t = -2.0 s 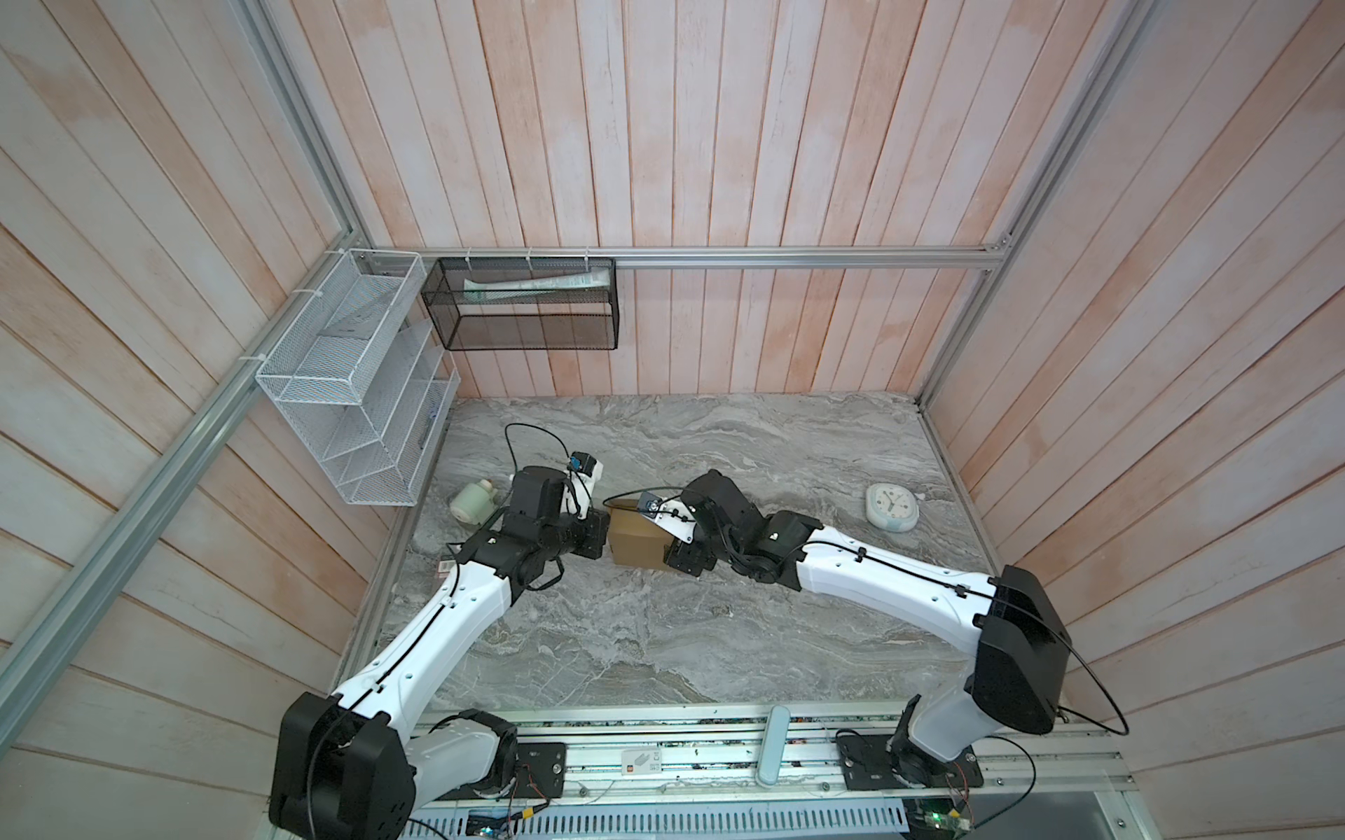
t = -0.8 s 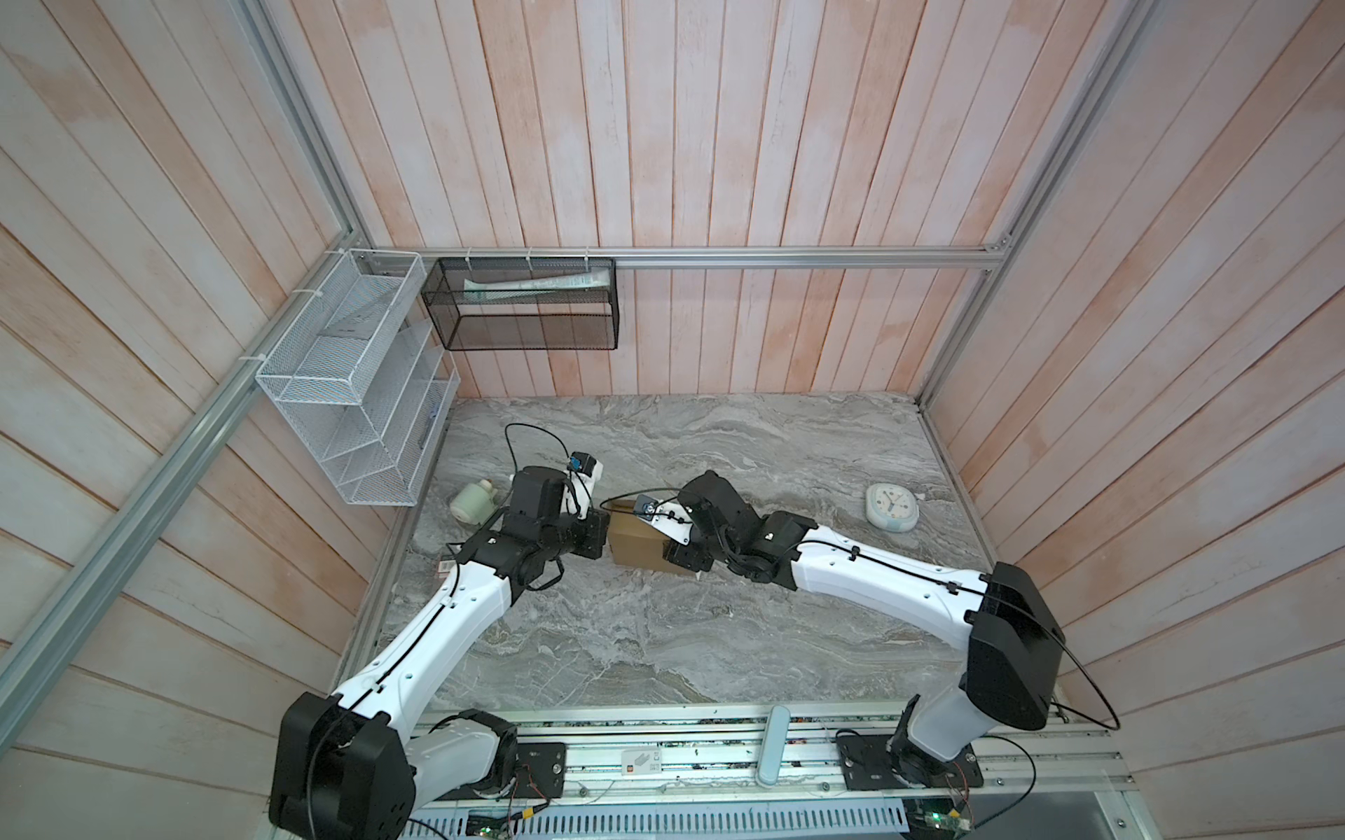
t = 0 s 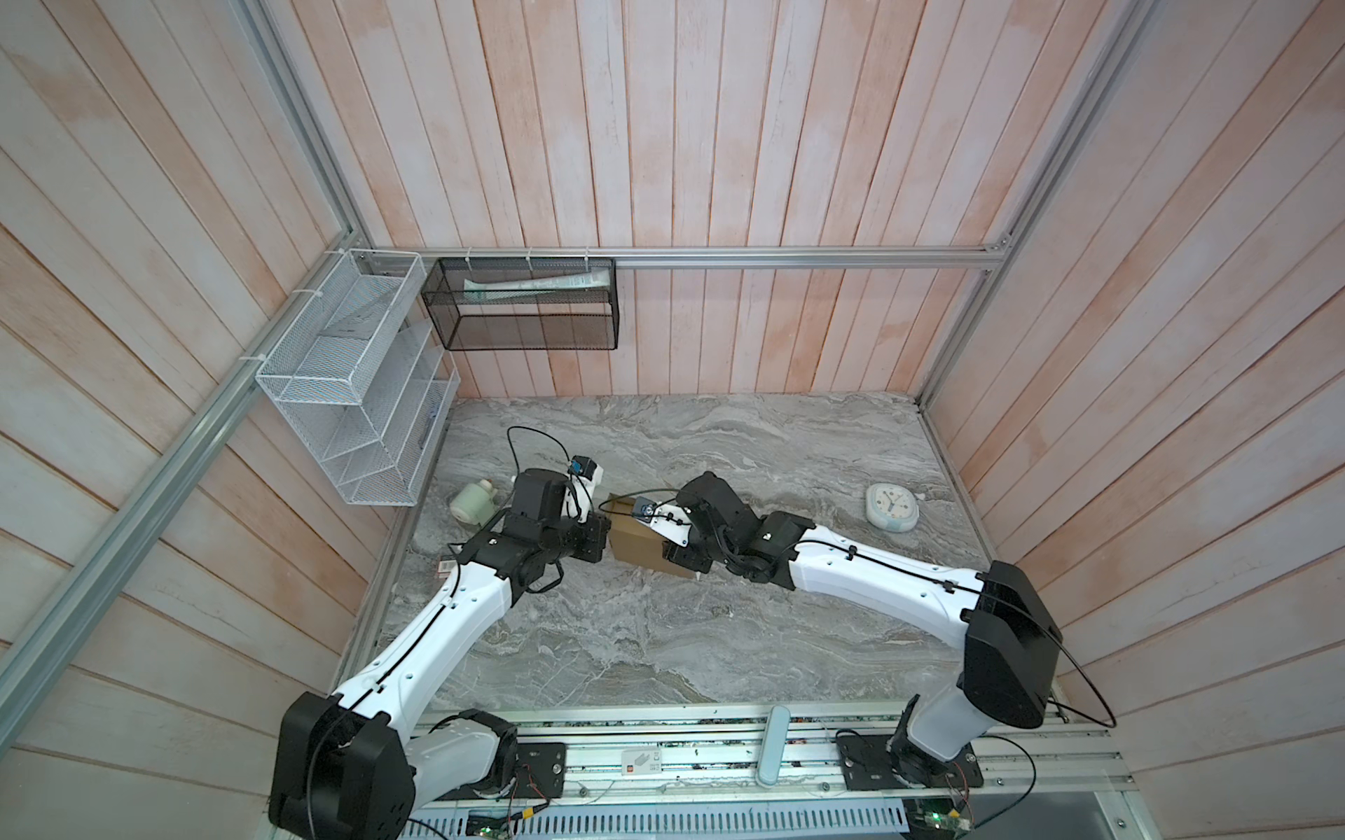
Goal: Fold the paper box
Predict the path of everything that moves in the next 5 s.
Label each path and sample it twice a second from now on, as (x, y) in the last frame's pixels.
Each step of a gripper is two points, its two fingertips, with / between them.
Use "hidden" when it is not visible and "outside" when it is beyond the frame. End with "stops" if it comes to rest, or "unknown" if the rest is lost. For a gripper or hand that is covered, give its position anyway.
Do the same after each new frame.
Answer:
robot's left gripper: (605, 524)/(610, 526) (600, 522)/(607, 523) (586, 516)/(595, 517) (590, 504)/(611, 501) (600, 494)/(619, 487) (607, 492)/(621, 486) stops
robot's right gripper: (665, 542)/(679, 509) (664, 545)/(676, 513) (665, 543)/(675, 515) (665, 541)/(675, 516) (666, 540)/(675, 516) (664, 539)/(674, 515) (663, 541)/(676, 510) (661, 534)/(679, 498) (662, 505)/(689, 471) (672, 480)/(707, 462) (697, 488)/(729, 490)

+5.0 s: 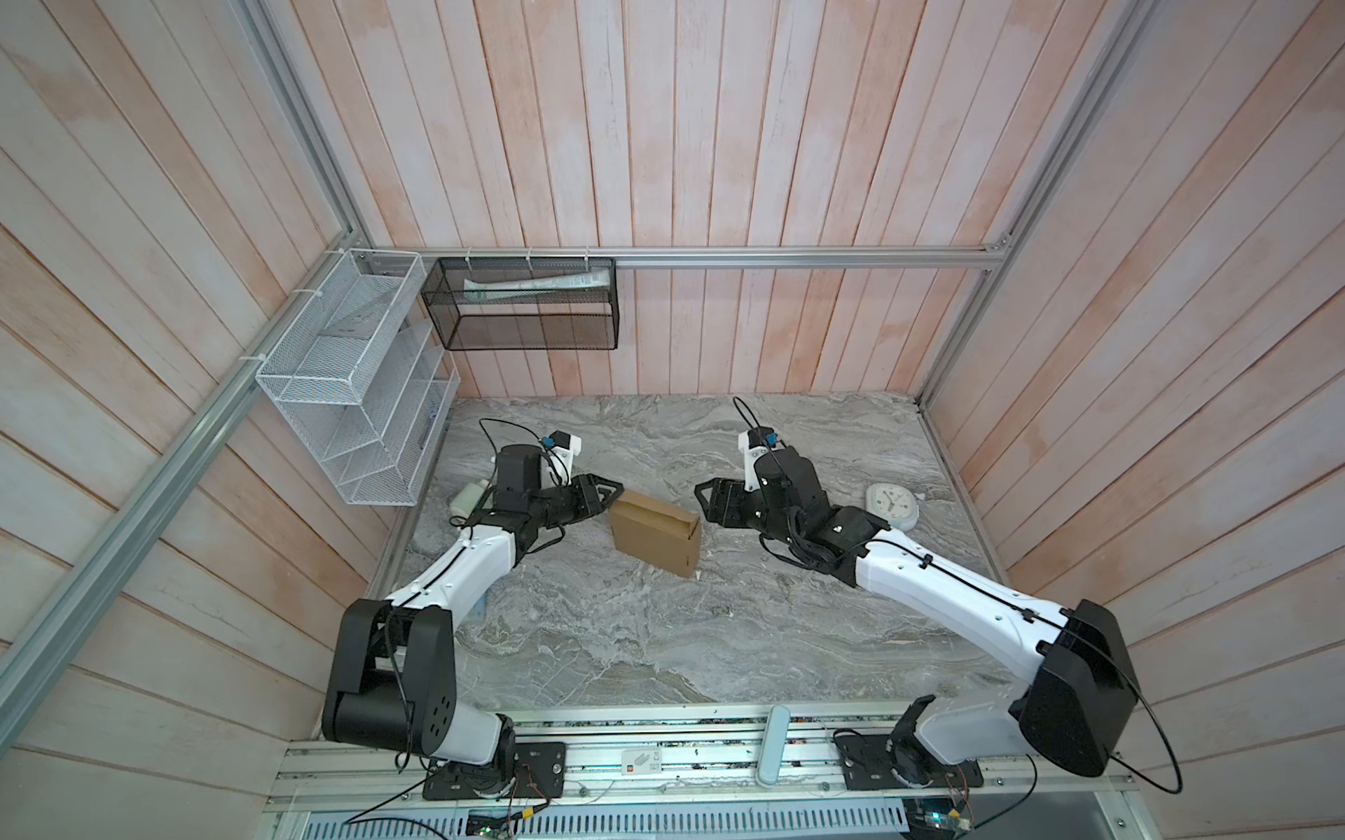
robot's right gripper: (697, 488)/(729, 490) (708, 499)/(734, 513) (708, 503)/(728, 522) (697, 503)/(712, 520) (690, 508)/(704, 523) (685, 514)/(698, 528) stops

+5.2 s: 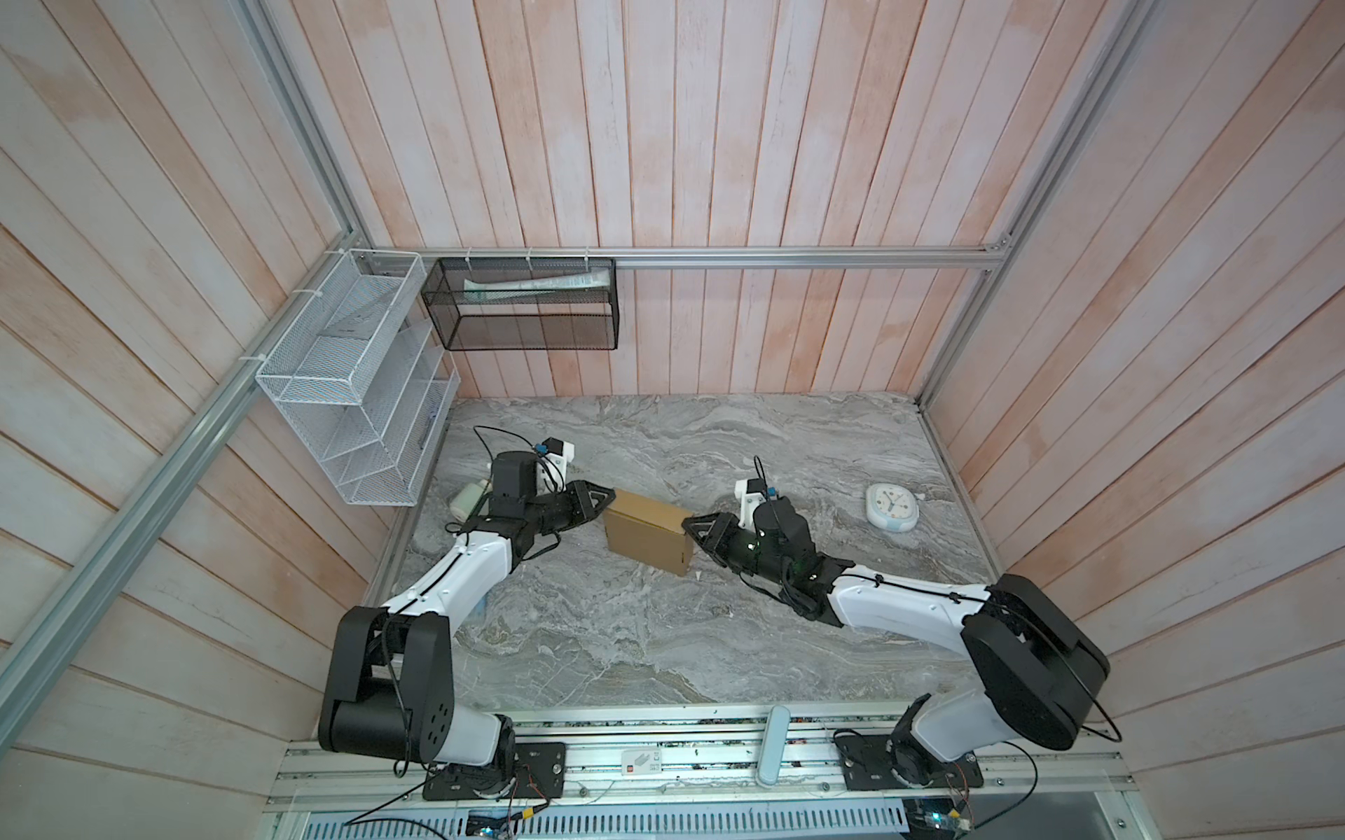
robot's left gripper: (607, 499)/(615, 496) (603, 499)/(611, 495) (598, 506)/(608, 501) (575, 501)/(587, 494) (577, 500)/(589, 494) (585, 506)/(596, 500) stops
robot's right gripper: (684, 523)/(691, 529) (684, 519)/(688, 523) (689, 502)/(702, 511) (685, 496)/(703, 505) (690, 496)/(709, 505) (680, 511)/(697, 519) (673, 515)/(688, 521) stops

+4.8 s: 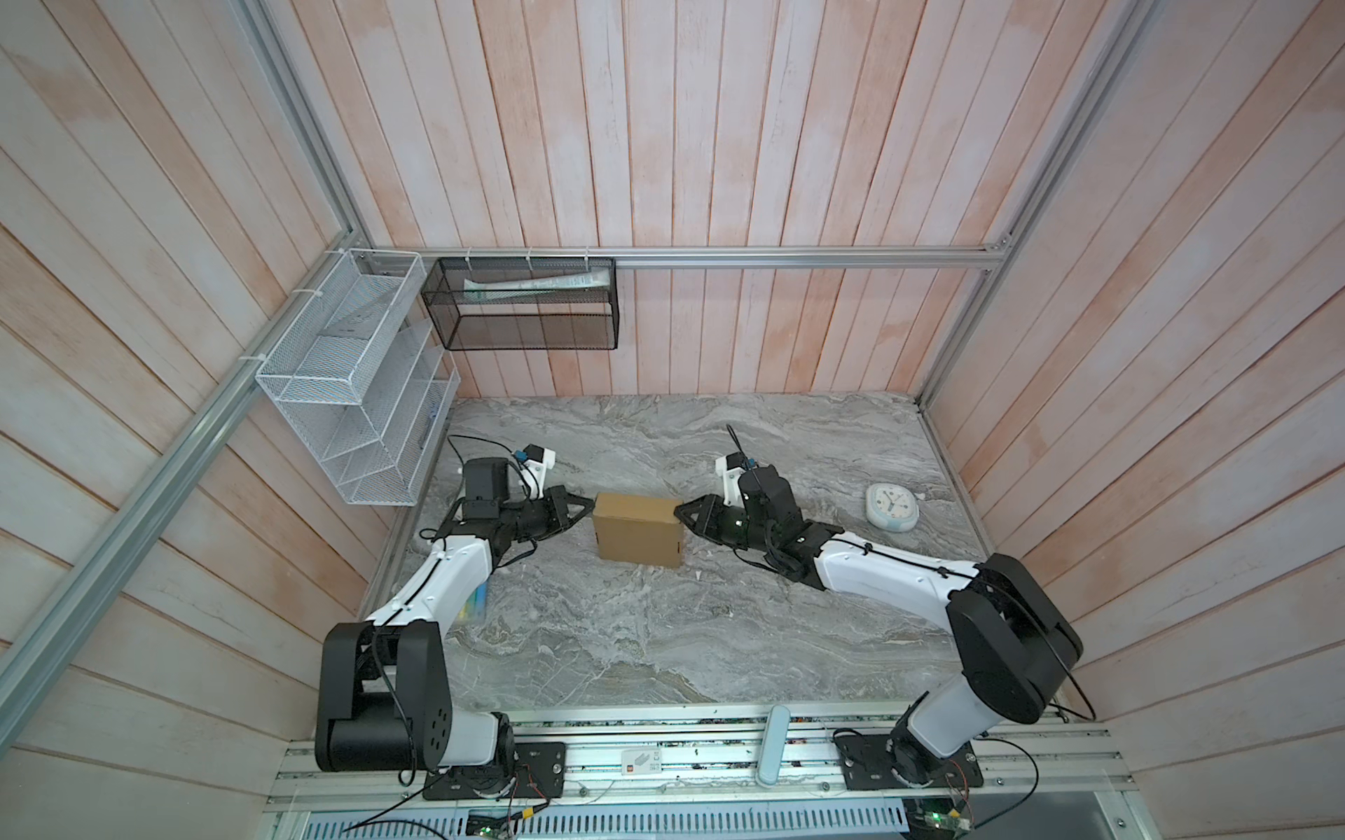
brown paper box: (639, 529) (637, 527) (637, 527) (638, 527) (639, 527) (636, 529) (633, 534) (633, 538) (638, 546) (643, 570) (643, 572)
robot's left gripper: (593, 506)/(593, 506) (591, 507)/(596, 504) (588, 506)/(595, 501) (592, 518)/(599, 514) (594, 518)/(599, 514) (591, 527)/(597, 523) (591, 543)/(597, 540) (590, 545)/(596, 541) (589, 554)/(595, 550) (588, 563)/(594, 560) (576, 548)/(592, 536)
robot's right gripper: (676, 512)/(683, 515) (676, 507)/(686, 512) (675, 508)/(688, 512) (672, 508)/(684, 512) (672, 509)/(684, 513) (670, 516)/(681, 519) (669, 524)/(681, 527) (671, 538)/(684, 539) (675, 540)/(687, 541) (678, 550)/(690, 552) (689, 539)/(709, 541)

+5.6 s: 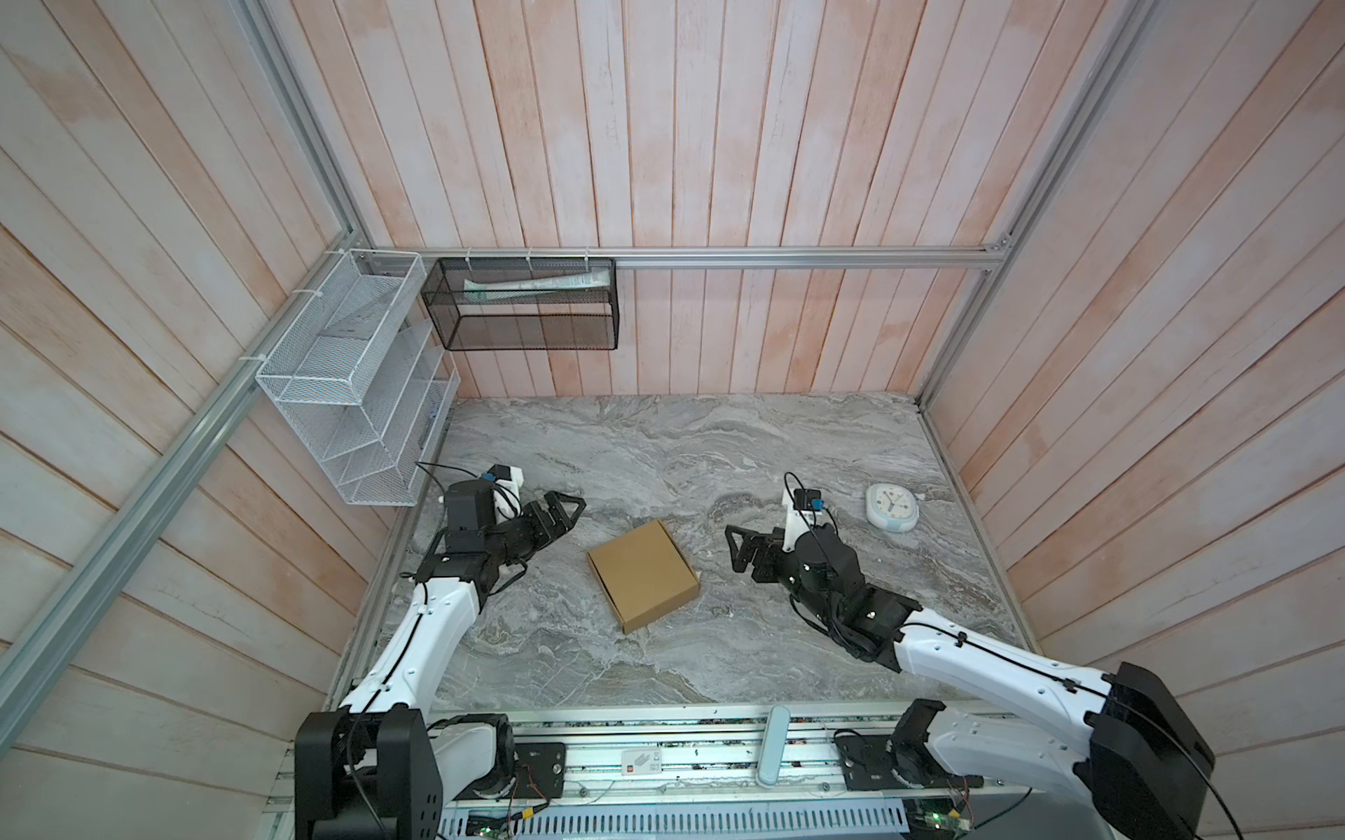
robot's left gripper: (552, 527)/(584, 504) (502, 519)/(542, 494) (468, 532)/(515, 509) (466, 518)/(516, 502) (478, 511)/(529, 502) stops
robot's right gripper: (728, 528)/(772, 530) (767, 520)/(817, 520) (794, 517)/(847, 518) (820, 504)/(874, 510) (845, 508)/(899, 516) (871, 509)/(926, 521) (876, 506)/(930, 518) (873, 505)/(927, 515) (867, 503)/(921, 511) stops

